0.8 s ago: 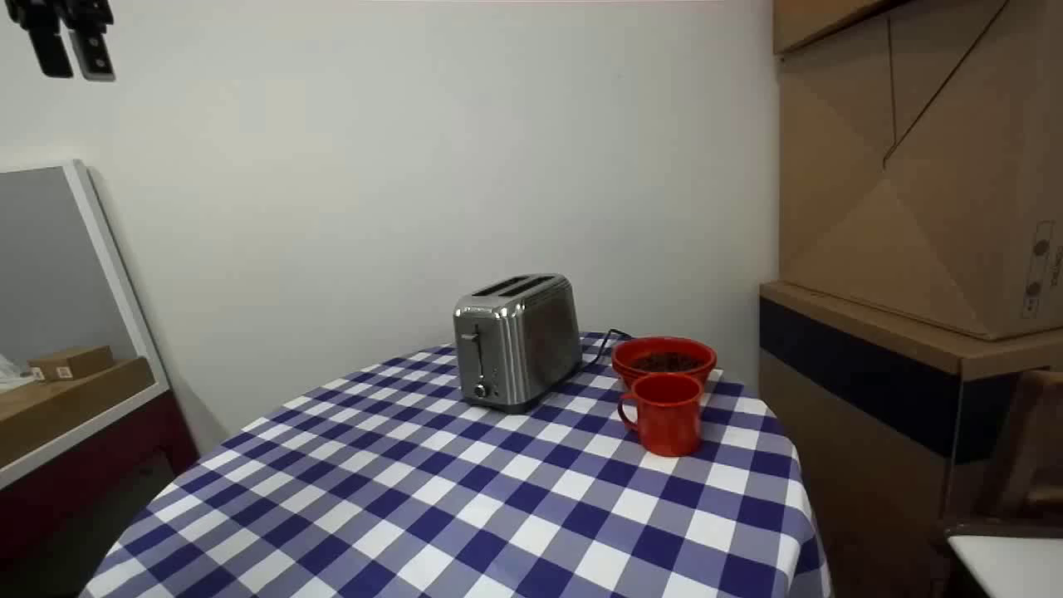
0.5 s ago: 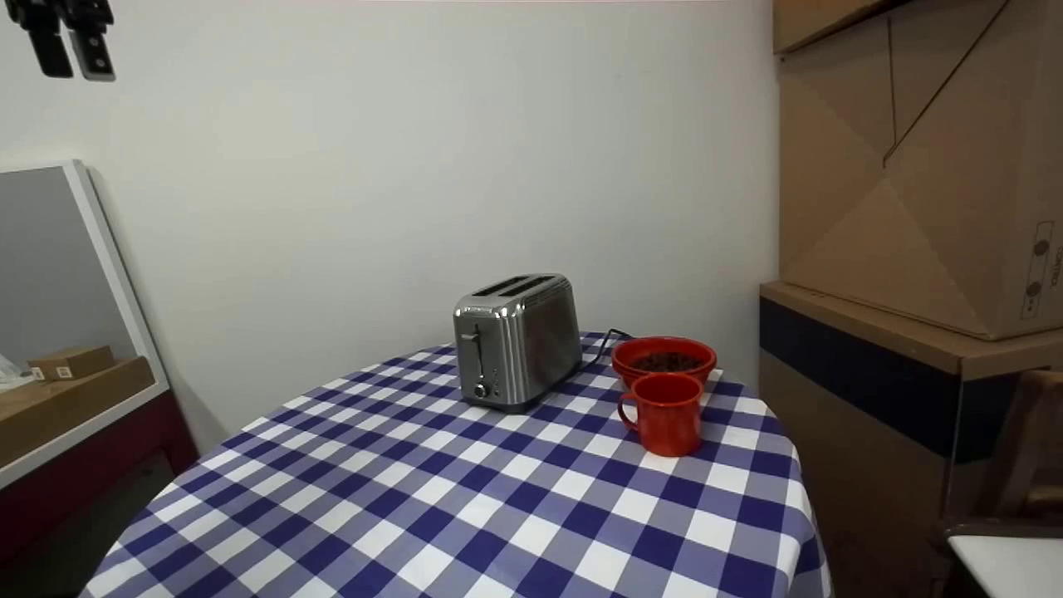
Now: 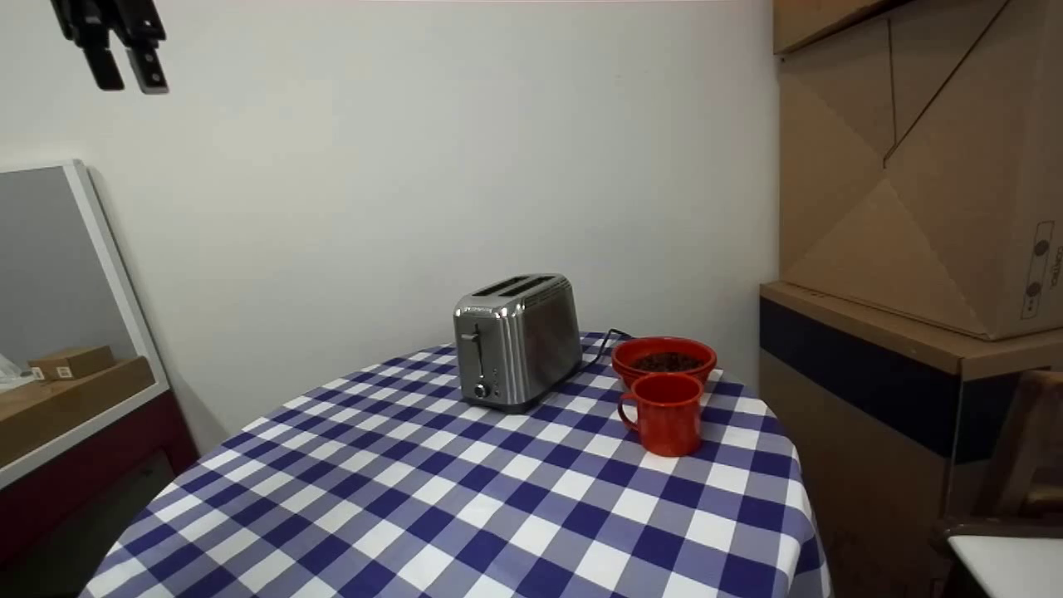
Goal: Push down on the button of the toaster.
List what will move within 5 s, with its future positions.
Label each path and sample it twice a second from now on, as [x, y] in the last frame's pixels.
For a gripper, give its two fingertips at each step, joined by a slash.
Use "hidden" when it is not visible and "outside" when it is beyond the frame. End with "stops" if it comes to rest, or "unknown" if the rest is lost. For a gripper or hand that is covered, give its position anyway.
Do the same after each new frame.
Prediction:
toaster lever: [468, 336] [468, 336] [468, 336] [468, 336] [468, 336] [468, 336] [468, 336] [468, 336] [468, 336] [471, 347] [475, 366]
gripper: [157, 93]/[118, 91] [280, 141]/[240, 140] [344, 164]/[319, 165] [378, 182]/[377, 182] [414, 209]/[413, 209] [437, 242]/[436, 242] [443, 272]/[443, 272] [459, 292]/[458, 292] [466, 317]/[466, 317] [472, 342]/[471, 342] [474, 374]/[474, 374]

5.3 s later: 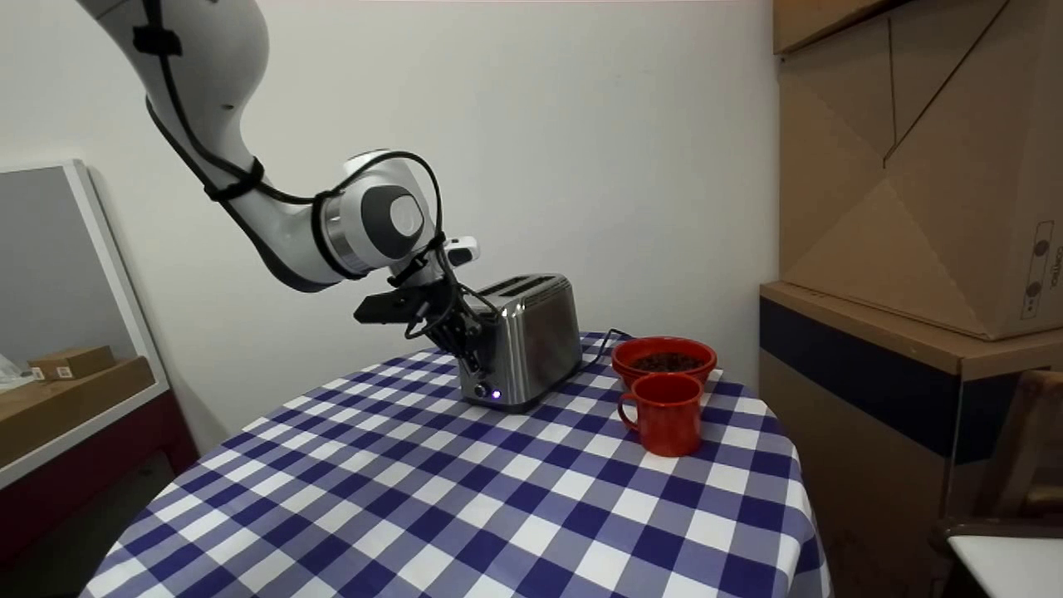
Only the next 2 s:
gripper: [474, 374]/[474, 374] [469, 372]/[469, 372] [401, 315]/[401, 315] [320, 220]/[319, 220] [312, 147]/[290, 152]

